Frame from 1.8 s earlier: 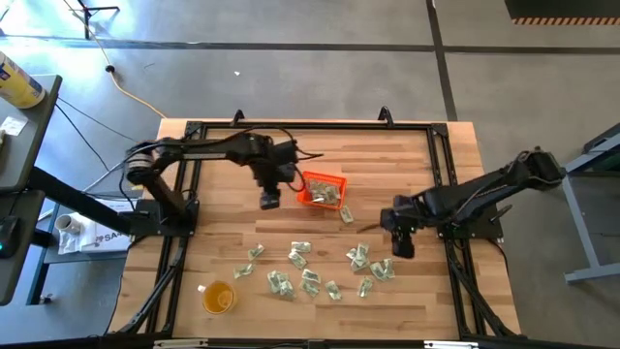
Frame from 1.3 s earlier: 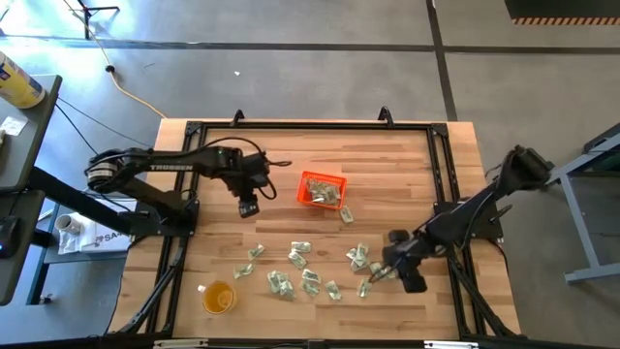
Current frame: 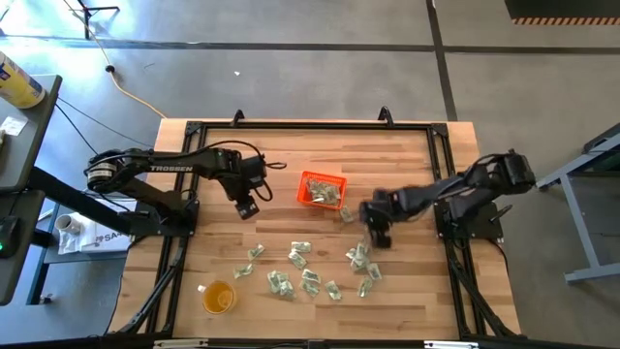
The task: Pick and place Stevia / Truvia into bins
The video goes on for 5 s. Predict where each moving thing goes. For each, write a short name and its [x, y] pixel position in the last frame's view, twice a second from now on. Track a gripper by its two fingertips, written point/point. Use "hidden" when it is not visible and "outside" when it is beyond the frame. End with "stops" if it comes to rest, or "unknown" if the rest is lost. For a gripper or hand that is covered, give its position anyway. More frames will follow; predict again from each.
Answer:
green sweetener packet 1: [364, 242] [325, 183] [321, 188] stops
green sweetener packet 2: [256, 252] [256, 252] [256, 252] [256, 252] hidden hidden hidden hidden [318, 192] stops
robot's left gripper: [245, 202]/[249, 209] [245, 197]/[248, 204] [245, 211]/[247, 219] [251, 234]/[250, 243] [251, 248]/[255, 256] [254, 241]/[256, 243] [287, 195]/[287, 195] [314, 192]/[317, 196] [246, 226]/[249, 235] [238, 256]/[242, 266] [242, 267]/[245, 276]
robot's right gripper: [371, 223]/[371, 221] [326, 184]/[326, 182] [334, 196]/[342, 183] [352, 214]/[362, 198] [373, 225]/[382, 209] [365, 220]/[375, 204] [387, 196]/[402, 183] [386, 196]/[402, 184] [385, 191]/[401, 178] [385, 185]/[401, 173] [385, 185]/[401, 173]

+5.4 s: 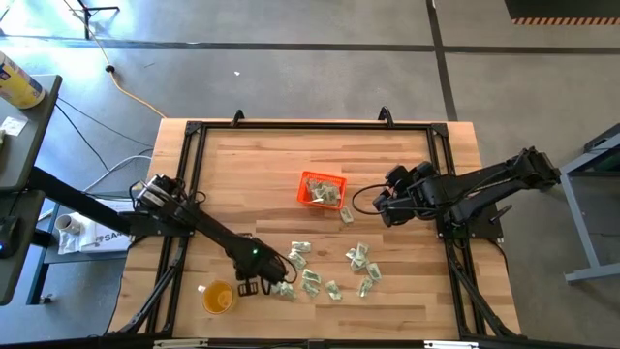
green sweetener packet 4: [346, 214] [346, 214] [346, 214] [346, 214] [346, 214] [346, 214] hidden hidden [338, 183] [334, 187] [330, 190]
robot's left gripper: [246, 260]/[247, 267] [265, 229]/[265, 229] [323, 187]/[324, 188] [313, 184]/[319, 194] [279, 195]/[285, 207] [255, 211]/[262, 221] [251, 212]/[257, 222] [254, 205]/[259, 215] [255, 193]/[263, 202] [262, 215]/[269, 224] [292, 232]/[293, 243]
robot's right gripper: [385, 185]/[401, 173] [385, 189]/[401, 176] [388, 195]/[403, 182] [385, 200]/[399, 186] [353, 220]/[364, 206] [343, 221]/[351, 208] [346, 215]/[355, 205] [373, 206]/[374, 205] [340, 187]/[340, 187] [325, 198]/[329, 195] [349, 193]/[358, 184]

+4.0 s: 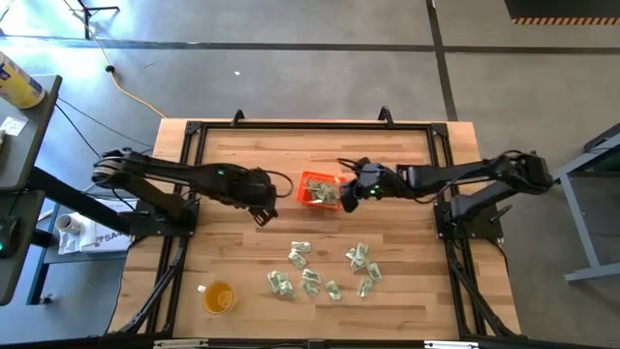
green sweetener packet 4: [338, 183] [334, 187] [330, 190] stops
green sweetener packet 5: [300, 246] [300, 246] [300, 246] hidden hidden hidden hidden [326, 185] stops
robot's left gripper: [255, 193]/[263, 202] [262, 215]/[269, 224] [292, 232]/[293, 243] [300, 241]/[302, 252] [297, 236]/[299, 244] [290, 231]/[290, 232] [309, 183]/[309, 183] [315, 173]/[318, 183] [294, 207]/[297, 222] [287, 232]/[291, 244] [283, 232]/[287, 243]
robot's right gripper: [340, 187]/[340, 187] [325, 198]/[329, 195] [349, 193]/[358, 184] [369, 201]/[379, 191] [371, 197]/[382, 187] [373, 196]/[385, 186] [374, 201]/[385, 191] [375, 209]/[385, 199] [373, 255]/[374, 238] [366, 256]/[361, 240] [361, 252]/[358, 242]

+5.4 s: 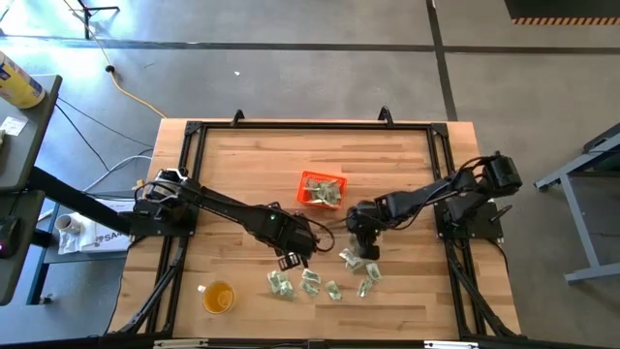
green sweetener packet 6: [355, 243] [339, 206] [329, 195] stops
green sweetener packet 7: hidden [297, 259] [297, 259] [297, 259] [297, 259] [300, 261] [306, 235] [315, 207] [320, 190] stops
robot's left gripper: [283, 231]/[286, 242] [270, 223]/[275, 233] [277, 228]/[284, 237] [289, 251]/[292, 261] [293, 250]/[292, 261] [296, 251]/[294, 260] [305, 223]/[305, 226] [308, 181]/[309, 187] [303, 192]/[306, 206] [296, 204]/[298, 216] [295, 205]/[297, 216]
robot's right gripper: [356, 241]/[356, 240] [346, 199]/[346, 199] [334, 197]/[335, 195] [341, 210]/[343, 198] [348, 227]/[350, 211] [348, 218]/[352, 202] [353, 212]/[359, 198] [361, 222]/[366, 207] [378, 262]/[379, 245] [375, 285]/[374, 268] [377, 273]/[378, 261]

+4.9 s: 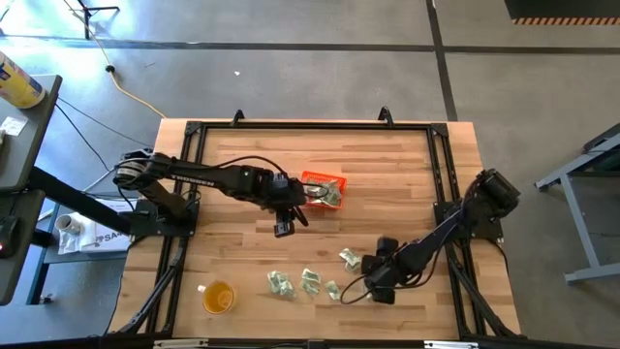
green sweetener packet 10: [274, 281] [274, 281] [274, 281] [274, 281] [274, 281] [274, 281] [274, 281] hidden [279, 268] stops
robot's left gripper: [295, 205]/[296, 216] [290, 205]/[291, 216] [276, 208]/[278, 217] [275, 214]/[278, 223] [269, 236]/[272, 245] [263, 267]/[270, 273] [267, 275]/[275, 279] [268, 272]/[272, 274] [282, 248]/[283, 249] [304, 184]/[304, 184] [307, 179]/[315, 188]
robot's right gripper: [376, 276]/[377, 262] [373, 250]/[373, 248] [333, 198]/[333, 197] [322, 190]/[328, 184] [343, 225]/[349, 216] [350, 230]/[358, 219] [349, 232]/[358, 221] [350, 230]/[358, 219] [351, 229]/[360, 218] [353, 232]/[362, 220] [358, 232]/[368, 220]

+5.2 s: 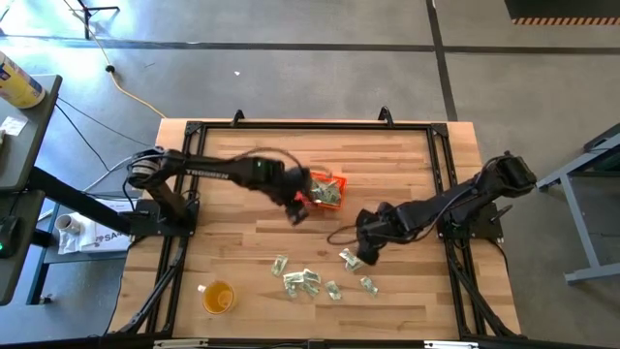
green sweetener packet 12: [349, 257] [349, 257] [349, 257] [347, 256] hidden hidden [316, 191] [318, 193] stops
robot's left gripper: [293, 198]/[300, 209] [280, 226]/[286, 234] [263, 219]/[268, 227] [264, 216]/[268, 225] [264, 216]/[268, 225] [252, 219]/[258, 227] [251, 239]/[257, 246] [263, 250]/[269, 256] [273, 260]/[280, 265] [273, 252]/[285, 260] [271, 256]/[283, 266]
robot's right gripper: [362, 243]/[369, 229] [348, 268]/[350, 252] [345, 265]/[350, 251] [341, 260]/[348, 248] [348, 253]/[352, 246] [336, 218]/[336, 218] [323, 199]/[326, 196] [319, 208]/[326, 200] [323, 214]/[330, 206] stops

